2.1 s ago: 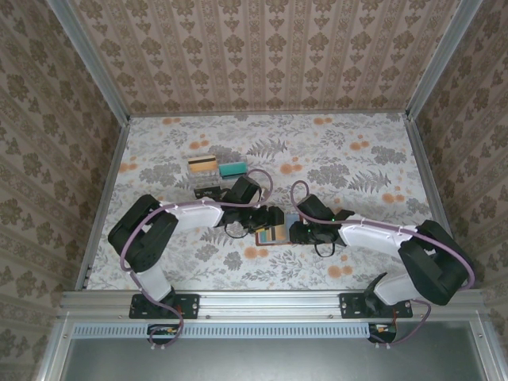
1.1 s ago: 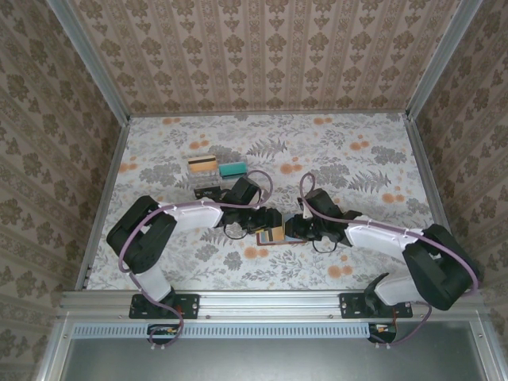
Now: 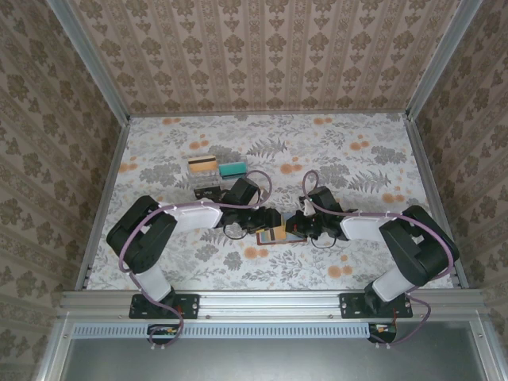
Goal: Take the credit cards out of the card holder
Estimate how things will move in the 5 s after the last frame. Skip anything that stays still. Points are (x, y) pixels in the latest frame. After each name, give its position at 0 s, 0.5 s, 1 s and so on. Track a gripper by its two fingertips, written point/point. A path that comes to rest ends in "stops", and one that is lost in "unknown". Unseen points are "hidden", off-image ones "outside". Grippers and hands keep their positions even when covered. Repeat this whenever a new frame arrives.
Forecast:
gold credit card: (276, 228) (283, 226) (291, 222) (300, 217) (292, 188) (287, 177) (283, 178) (262, 176) (228, 171) (212, 167) hidden
robot's left gripper: (268, 228)/(280, 225) (267, 229)/(278, 226) (267, 229)/(278, 226) (260, 220)/(273, 215) (268, 185)/(276, 178) (277, 175)/(280, 169) (279, 174)/(279, 174) (263, 176)/(263, 176) (221, 173)/(221, 173) (208, 176)/(208, 176) (205, 168)/(205, 168)
robot's right gripper: (285, 229)/(285, 229) (289, 227)/(293, 229) (288, 225)/(288, 226) (303, 219)/(303, 219) (297, 186)/(297, 186) (289, 180)/(290, 180) (288, 179)/(289, 180) (286, 182)/(299, 190) (289, 178)/(305, 185) (289, 179)/(305, 186) (287, 176)/(303, 182)

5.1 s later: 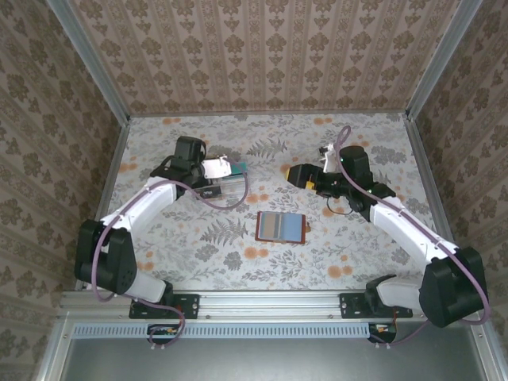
robot's left gripper: (206, 166)/(206, 167) (206, 166)/(206, 166) (204, 165)/(205, 166) (201, 157)/(203, 166) (194, 149)/(199, 159) (188, 135)/(202, 158) (163, 139)/(194, 150) (210, 189)/(226, 189) (247, 217)/(260, 215) (256, 224)/(267, 222) (260, 226)/(272, 224)
robot's right gripper: (286, 175)/(302, 182) (284, 175)/(300, 182) (283, 175)/(300, 183) (283, 174)/(299, 182) (283, 174)/(299, 182) (283, 175)/(300, 182) (277, 193)/(296, 197) (290, 220)/(298, 221) (298, 233)/(305, 234) stops

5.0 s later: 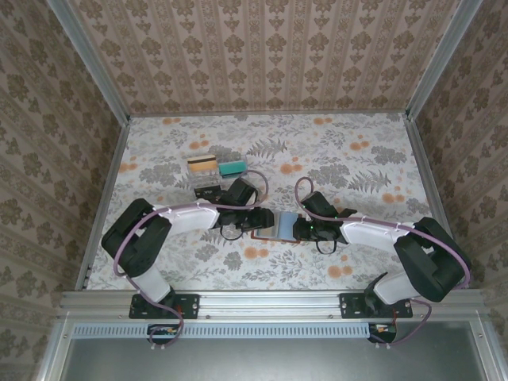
gold credit card: (268, 224) (271, 224) (273, 223) (271, 223) (270, 223) (270, 223) (272, 223) (278, 221) (282, 221) (290, 211) (284, 194)
robot's left gripper: (260, 226)/(272, 223) (264, 225)/(283, 221) (265, 224)/(286, 220) (261, 216)/(265, 215) (258, 226)/(258, 226) (259, 226)/(259, 226) (259, 226)/(259, 226) (259, 226)/(259, 226) (259, 226)/(259, 226) (253, 219)/(262, 217) (268, 186)/(276, 179)
robot's right gripper: (296, 233)/(301, 233) (296, 233)/(301, 233) (297, 228)/(307, 229) (288, 216)/(295, 217) (279, 222)/(282, 223) (278, 224)/(281, 225) (283, 223)/(283, 223) (280, 220)/(286, 223) (287, 219)/(288, 220) (299, 214)/(299, 214) (288, 190)/(288, 190)

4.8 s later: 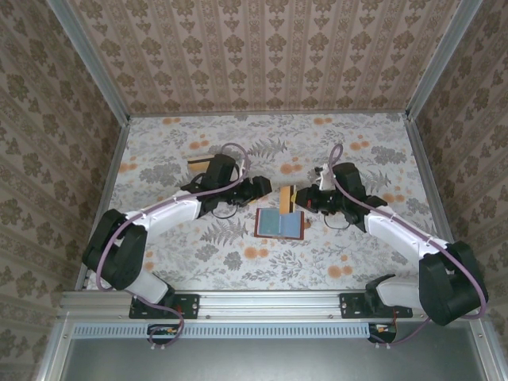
gold credit card: (287, 199) (279, 187) (279, 187) (236, 177) hidden hidden hidden hidden hidden hidden hidden
robot's left gripper: (260, 196)/(272, 190) (273, 182)/(278, 178) (274, 181)/(274, 181) (239, 170)/(239, 170) (202, 173)/(202, 174) (202, 174)/(202, 174) (207, 160)/(207, 160) (206, 162)/(206, 162) (205, 161)/(206, 167) (202, 147)/(204, 157) (193, 131)/(207, 155)
robot's right gripper: (293, 199)/(293, 199) (285, 186)/(285, 187) (281, 184)/(289, 190) (284, 187)/(299, 195) (286, 186)/(303, 193) stops

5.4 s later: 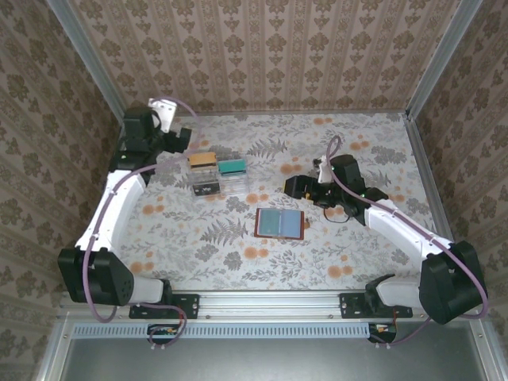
robot's left gripper: (153, 120)/(184, 130) (187, 174)/(205, 171) (235, 212)/(246, 210) (257, 218)/(266, 216) (262, 219)/(271, 217) (265, 217)/(285, 213) (262, 216)/(284, 213) (259, 214)/(280, 210) (263, 220)/(284, 217) (259, 218)/(281, 216) (265, 218)/(286, 216)
robot's right gripper: (283, 188)/(302, 195) (288, 209)/(301, 211) (297, 229)/(303, 229) (296, 229)/(302, 230) (296, 229)/(302, 230) (295, 229)/(301, 229) (296, 225)/(306, 226) (296, 213)/(306, 215) (299, 229)/(308, 230) stops

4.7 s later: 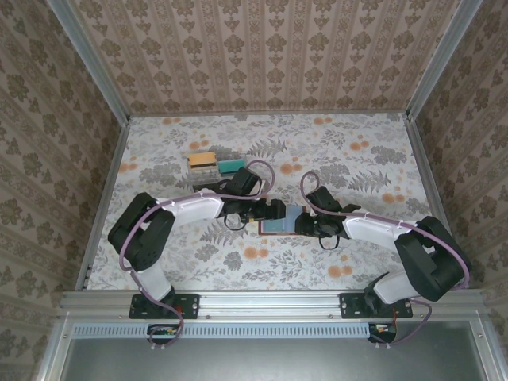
teal credit card: (273, 219) (274, 219) (277, 219) (279, 219) (277, 219) (275, 219) (275, 218) (275, 218) (279, 217) (277, 216) (288, 217)
robot's left gripper: (261, 218)/(283, 216) (264, 220)/(285, 218) (269, 220)/(290, 217) (270, 220)/(290, 217) (259, 214)/(274, 211) (263, 224)/(263, 224) stops
robot's right gripper: (298, 228)/(306, 229) (298, 228)/(306, 229) (298, 228)/(306, 229) (303, 217)/(314, 219) (293, 216)/(300, 218) (284, 220)/(288, 221) (283, 222)/(287, 223) (283, 221)/(284, 221) (287, 218)/(292, 220) (284, 218)/(285, 219) (297, 217)/(297, 217)

